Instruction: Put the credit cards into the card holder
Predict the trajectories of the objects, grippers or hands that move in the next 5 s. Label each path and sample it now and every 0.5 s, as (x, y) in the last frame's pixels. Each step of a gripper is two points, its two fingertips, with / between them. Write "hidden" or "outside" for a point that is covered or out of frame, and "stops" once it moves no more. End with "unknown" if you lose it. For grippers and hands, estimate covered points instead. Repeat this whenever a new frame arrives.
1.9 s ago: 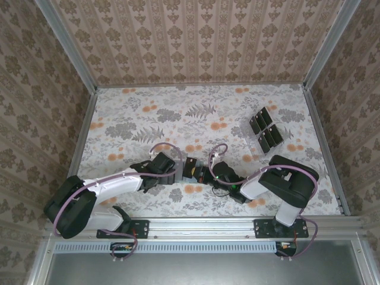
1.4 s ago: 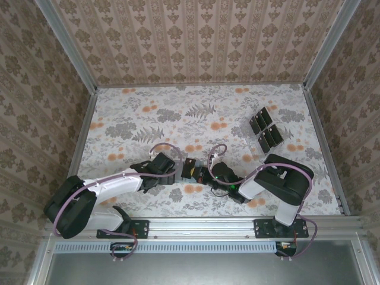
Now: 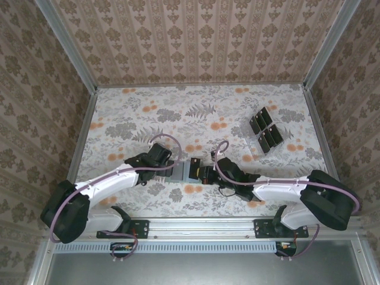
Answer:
black credit card: (194, 169) (194, 170) (193, 172) (192, 166) (192, 159) (193, 160) (195, 161) (194, 162) (192, 164) (191, 166) (191, 168)
robot's left gripper: (146, 161)/(167, 164) (147, 158)/(167, 163) (147, 156)/(168, 160) (152, 163)/(173, 166) (150, 169)/(172, 169) (151, 167)/(173, 166) (153, 171)/(174, 170) stops
robot's right gripper: (198, 171)/(198, 171) (191, 176)/(191, 176) (197, 174)/(197, 174) (195, 169)/(195, 169) (196, 160)/(196, 160) (202, 158)/(202, 158) (201, 161)/(201, 161) (198, 164)/(198, 164) (196, 166)/(196, 166) (194, 168)/(194, 168) (195, 170)/(195, 170)

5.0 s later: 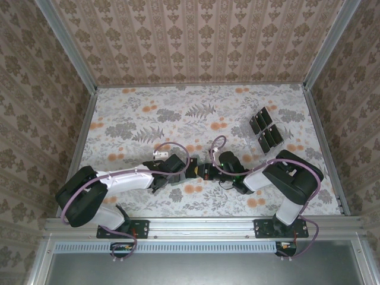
black credit card: (191, 168) (191, 169) (191, 169) (190, 170) (189, 169) (188, 169) (188, 169) stops
robot's left gripper: (151, 173)/(172, 172) (151, 173)/(172, 172) (151, 173)/(172, 172) (151, 173)/(172, 172) (148, 173)/(169, 172) (145, 171)/(167, 170) (139, 173)/(160, 170) (145, 171)/(165, 168) (148, 168)/(168, 165) (148, 166)/(168, 163) (149, 165)/(169, 163)
robot's right gripper: (195, 170)/(195, 170) (197, 171)/(197, 171) (197, 172)/(197, 172) (195, 171)/(195, 171) (194, 171)/(194, 171) (193, 170)/(193, 170) (192, 171)/(192, 171) (192, 171)/(192, 171) (191, 173)/(191, 173) stops

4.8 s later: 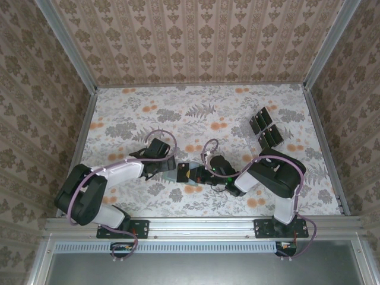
black credit card: (183, 173) (192, 169) (195, 166) (195, 163) (195, 160) (193, 159) (191, 166) (186, 170) (191, 169) (196, 167) (199, 163)
robot's left gripper: (150, 165)/(169, 162) (154, 167)/(174, 165) (155, 165)/(176, 164) (153, 157)/(173, 156) (155, 158)/(175, 158) (161, 169)/(179, 166) (165, 167)/(183, 162) (163, 158)/(181, 152) (157, 166)/(175, 163) (165, 170)/(183, 168) (163, 171)/(182, 169)
robot's right gripper: (188, 174)/(188, 174) (194, 172)/(194, 172) (203, 167)/(203, 167) (203, 163)/(203, 163) (199, 162)/(199, 162) (196, 161)/(196, 161) (195, 168)/(195, 168) (190, 171)/(190, 171) (193, 166)/(193, 166) (202, 168)/(202, 168) (205, 165)/(205, 165)

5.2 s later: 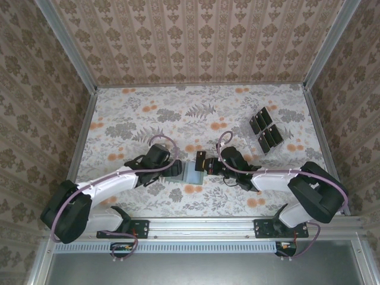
black credit card: (200, 161) (193, 165) (190, 164) (190, 164) (190, 166) (190, 167) (190, 168) (189, 170) (188, 172) stops
robot's left gripper: (158, 167)/(177, 166) (153, 169)/(173, 169) (150, 171)/(170, 171) stops
robot's right gripper: (204, 163)/(204, 163) (196, 167)/(196, 167) (193, 168)/(193, 168) (194, 166)/(194, 166) (193, 168)/(193, 168) (196, 170)/(196, 170) (194, 171)/(194, 171) (193, 172)/(193, 172) (193, 175)/(193, 175) stops

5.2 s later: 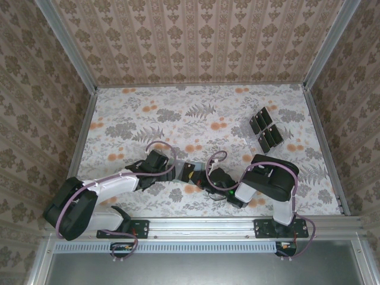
robot's left gripper: (150, 171)/(170, 171) (150, 171)/(170, 171) (150, 171)/(170, 171) (150, 171)/(170, 171) (150, 172)/(170, 171) (146, 175)/(167, 173) (143, 175)/(163, 172) stops
robot's right gripper: (190, 175)/(190, 175) (190, 175)/(190, 175) (190, 176)/(190, 176) (188, 176)/(188, 176) (187, 175)/(188, 176) (188, 171)/(195, 175) (192, 173)/(198, 174) (189, 171)/(195, 172) (192, 166)/(198, 168) (193, 169)/(198, 170) (192, 170)/(197, 171)

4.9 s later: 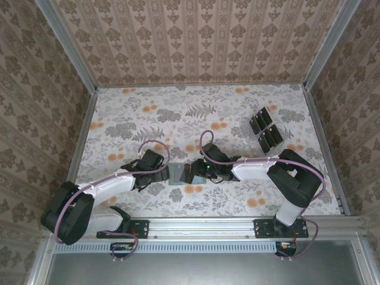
black credit card: (187, 174) (186, 174) (186, 173) (186, 173) (185, 173) (182, 173) (182, 172) (181, 171) (181, 170) (180, 169) (179, 167)
robot's right gripper: (192, 169)/(197, 171) (193, 170)/(197, 171) (192, 170)/(195, 171) (193, 170)/(193, 170) (192, 171)/(192, 171) (189, 170)/(189, 170) (189, 169)/(189, 169) (188, 167)/(188, 167) (185, 166)/(185, 166) (187, 166)/(187, 166) (185, 162)/(185, 162)

